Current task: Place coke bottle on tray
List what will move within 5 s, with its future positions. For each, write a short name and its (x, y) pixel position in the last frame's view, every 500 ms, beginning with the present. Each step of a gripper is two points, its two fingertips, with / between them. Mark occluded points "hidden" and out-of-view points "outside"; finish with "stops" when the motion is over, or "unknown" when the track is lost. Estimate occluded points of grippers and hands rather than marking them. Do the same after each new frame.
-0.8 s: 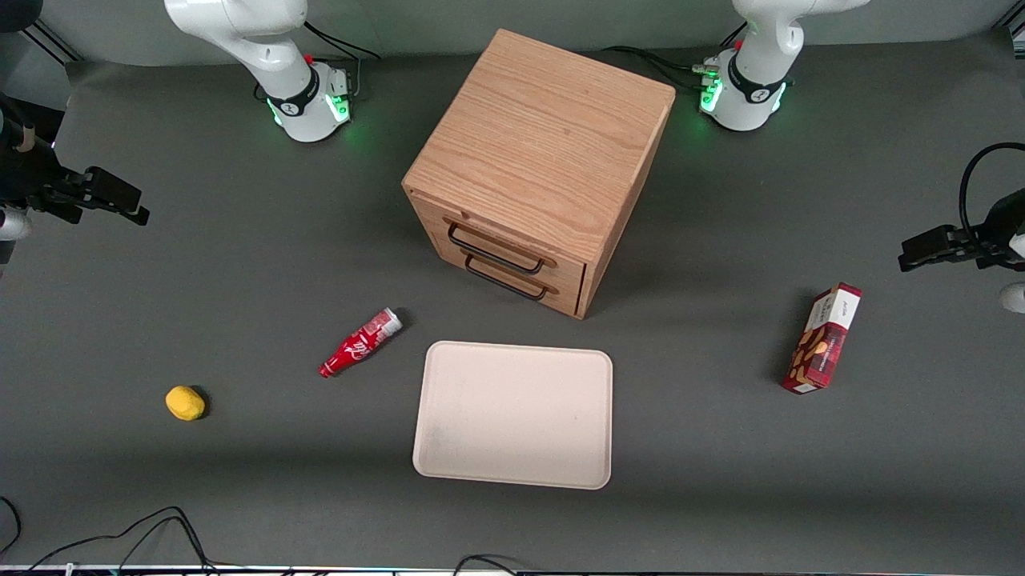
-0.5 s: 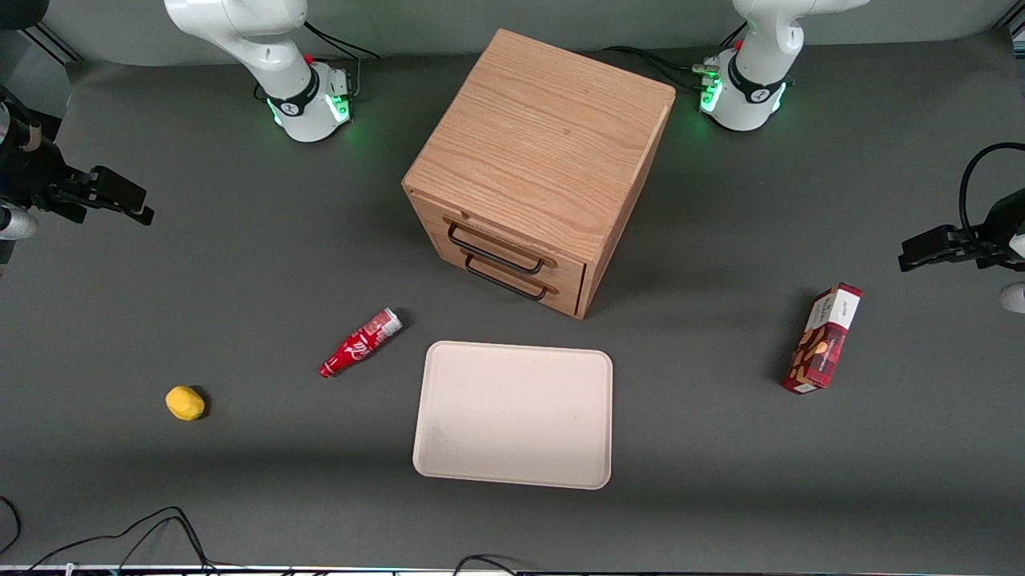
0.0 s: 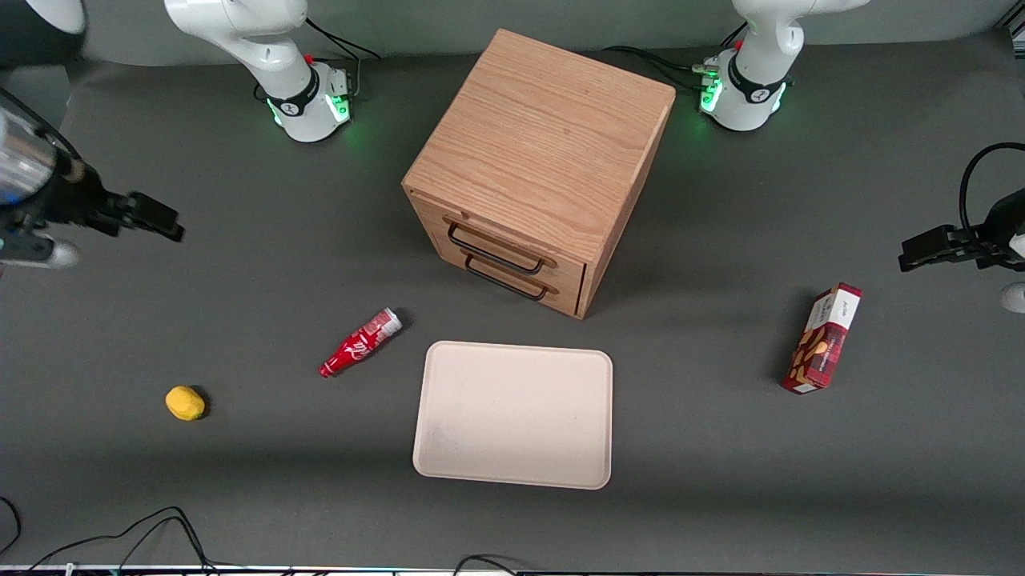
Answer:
red coke bottle: (362, 342) (362, 342) (362, 342) (362, 342) (362, 345) (362, 350) (366, 365) (376, 382) (431, 397) (445, 403) (445, 405)
gripper: (126, 234)/(183, 239) (263, 295)/(305, 314) (321, 316)/(351, 343) (341, 329)/(367, 357) (353, 335)/(375, 361) (356, 346)/(371, 363) (330, 361)/(352, 376) (364, 384)/(393, 390) (428, 402)/(452, 403) (437, 405)/(461, 406) (429, 408)/(466, 409)

